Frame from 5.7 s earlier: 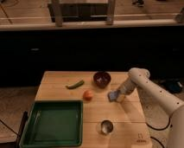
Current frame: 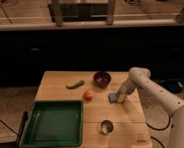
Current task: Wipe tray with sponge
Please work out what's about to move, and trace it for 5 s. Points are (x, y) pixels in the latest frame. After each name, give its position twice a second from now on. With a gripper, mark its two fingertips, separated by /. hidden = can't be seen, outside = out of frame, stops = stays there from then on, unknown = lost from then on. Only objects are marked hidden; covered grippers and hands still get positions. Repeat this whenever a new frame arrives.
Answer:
blue sponge: (115, 98) (110, 99) (106, 100) (101, 101) (97, 102) (92, 104) (87, 105) (83, 106) (78, 107) (74, 108) (69, 109)
robot gripper: (119, 103)/(117, 97) (115, 103)/(113, 98) (111, 104)/(108, 99) (106, 105)/(104, 100) (102, 106)/(100, 101) (98, 107)/(95, 102) (93, 108)/(91, 103) (89, 109)/(86, 104) (85, 110)/(82, 105) (80, 111)/(78, 106) (76, 112)/(73, 107)

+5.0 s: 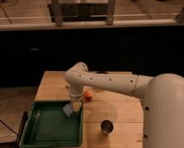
blue sponge: (69, 109) (68, 111) (67, 112) (66, 113) (65, 114) (65, 115) (64, 117) (63, 118) (62, 119) (61, 120) (60, 121)
robot gripper: (76, 112)/(73, 107) (75, 113)/(72, 108) (74, 114)/(71, 109) (73, 115)/(70, 111) (72, 116)/(70, 112) (71, 117)/(69, 113) (70, 118)/(68, 114) (69, 119)/(67, 115) (68, 120)/(66, 116) (67, 121)/(65, 117) (66, 122)/(64, 118)

